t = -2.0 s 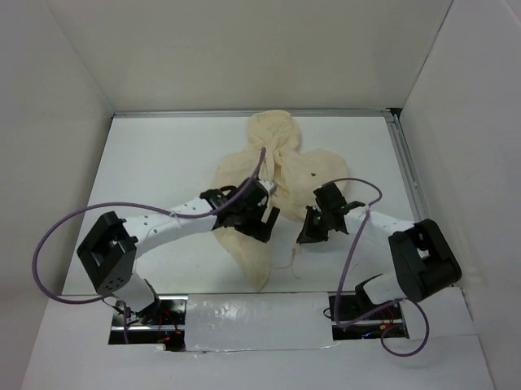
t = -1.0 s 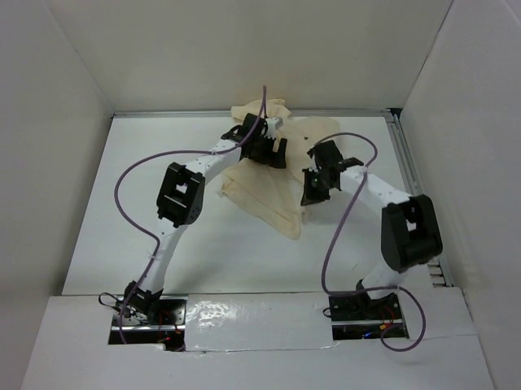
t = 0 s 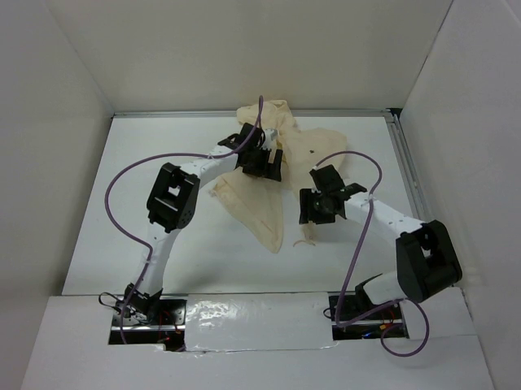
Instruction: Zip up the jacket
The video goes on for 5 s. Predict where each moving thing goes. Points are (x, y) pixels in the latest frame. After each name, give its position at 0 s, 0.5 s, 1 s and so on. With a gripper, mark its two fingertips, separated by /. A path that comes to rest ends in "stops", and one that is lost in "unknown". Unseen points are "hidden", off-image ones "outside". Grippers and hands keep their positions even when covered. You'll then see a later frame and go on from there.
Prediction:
robot's left gripper: (261, 175)/(280, 180) (257, 173)/(276, 179) (255, 170)/(275, 175) (255, 169)/(274, 174) (253, 167)/(273, 172) (256, 157)/(275, 167) (281, 184)/(297, 200) (289, 196)/(289, 196) (296, 213)/(296, 213) (271, 229)/(288, 238) (238, 225)/(262, 231)
robot's right gripper: (300, 223)/(315, 222) (302, 229)/(309, 228) (305, 231)/(316, 230) (308, 232)/(319, 232) (311, 234)/(311, 234) (296, 182)/(296, 182) (294, 170)/(294, 170) (297, 170)/(297, 170) (301, 171)/(301, 171) (313, 168)/(313, 168) (308, 203)/(308, 203)

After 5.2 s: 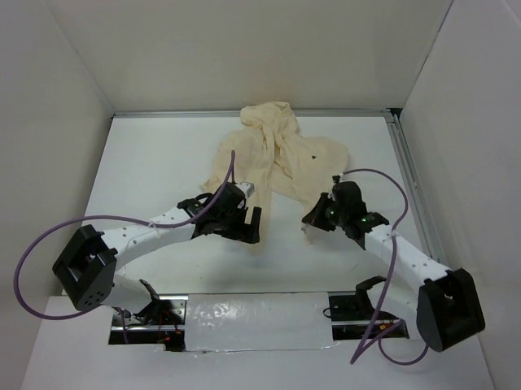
robot's right gripper: (304, 220)/(304, 220) (296, 229)/(319, 234) (289, 224)/(314, 220) (295, 231)/(309, 226) (297, 235)/(299, 234) (271, 219)/(275, 218) (266, 219)/(277, 215) (268, 226)/(279, 222) (273, 228)/(277, 226) (274, 231)/(275, 231) (268, 234)/(279, 232)

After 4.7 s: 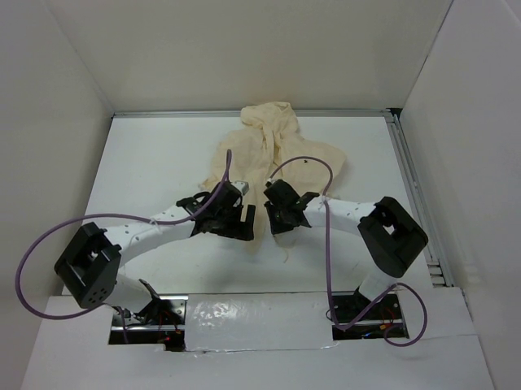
robot's left gripper: (230, 232)/(253, 237) (229, 235)/(251, 240) (230, 234)/(251, 240) (232, 235)/(253, 242) (235, 239)/(255, 247) (239, 241)/(256, 252) (244, 240)/(259, 251) (238, 238)/(257, 250) (238, 238)/(256, 249) (252, 243)/(252, 243) (253, 242)/(253, 242)
robot's right gripper: (272, 231)/(276, 230) (268, 233)/(278, 230) (276, 237)/(277, 237) (276, 232)/(276, 232) (288, 221)/(288, 221) (290, 222)/(290, 222) (292, 225)/(292, 225) stops

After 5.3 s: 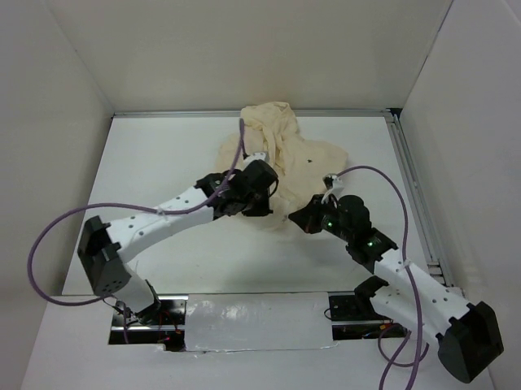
robot's left gripper: (268, 210)/(268, 210) (260, 198)/(260, 198) (261, 193)/(261, 193) (262, 193)/(262, 193) (263, 193)/(263, 193) (263, 194)/(263, 194) (263, 195)/(263, 195) (264, 196)/(264, 196) (267, 203)/(267, 203) (274, 210)/(274, 210) (272, 219)/(272, 219)
robot's right gripper: (290, 215)/(290, 215) (278, 204)/(278, 204) (275, 203)/(275, 203) (274, 203)/(274, 203) (274, 198)/(274, 198) (274, 202)/(274, 202) (274, 200)/(274, 200) (274, 197)/(274, 197) (275, 193)/(275, 193) (278, 195)/(278, 195) (276, 208)/(277, 208)

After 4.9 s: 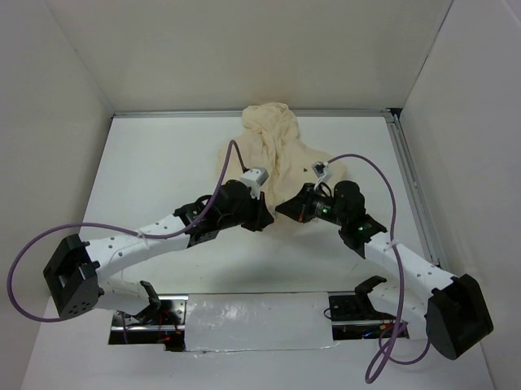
robot's left gripper: (273, 219)/(273, 219) (265, 215)/(265, 215) (265, 218)/(265, 218) (262, 219)/(262, 219) (262, 219)/(262, 219) (260, 216)/(260, 216) (260, 220)/(260, 220) (264, 221)/(264, 221) (262, 222)/(262, 222) (260, 224)/(260, 224) (251, 219)/(258, 222)
robot's right gripper: (276, 207)/(276, 207) (277, 213)/(283, 212) (272, 226)/(284, 222) (258, 247)/(274, 243) (259, 228)/(266, 228) (264, 230)/(264, 230) (264, 233)/(264, 233) (271, 232)/(271, 232) (276, 240)/(276, 240) (276, 233)/(276, 233) (273, 231)/(273, 231)

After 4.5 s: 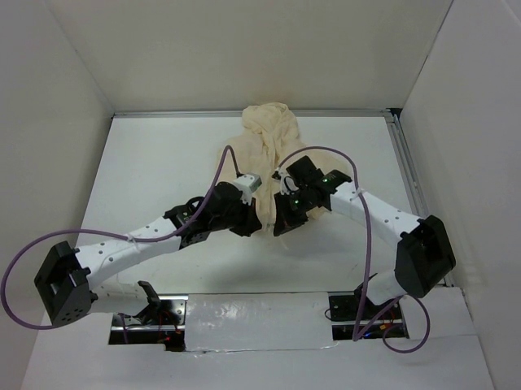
cream hooded jacket: (277, 172) (276, 173) (275, 173) (274, 173) (274, 173) (274, 172) (274, 172) (275, 173) (278, 180) (286, 180) (283, 187)
robot's left gripper: (260, 224)/(260, 224) (252, 220)/(258, 222) (241, 219)/(255, 232) (254, 215)/(264, 230) (257, 212)/(266, 225) (263, 219)/(263, 219) (263, 222)/(263, 222) (265, 225)/(265, 225) (259, 229)/(259, 229) (255, 232)/(255, 232) (246, 234)/(256, 251)
robot's right gripper: (276, 234)/(276, 234) (273, 230)/(273, 230) (271, 236)/(271, 236) (271, 234)/(271, 234) (270, 233)/(270, 233) (270, 231)/(270, 231) (272, 226)/(272, 226) (290, 213)/(290, 213) (306, 158)/(306, 158) (337, 127)/(337, 127) (322, 93)/(347, 99)

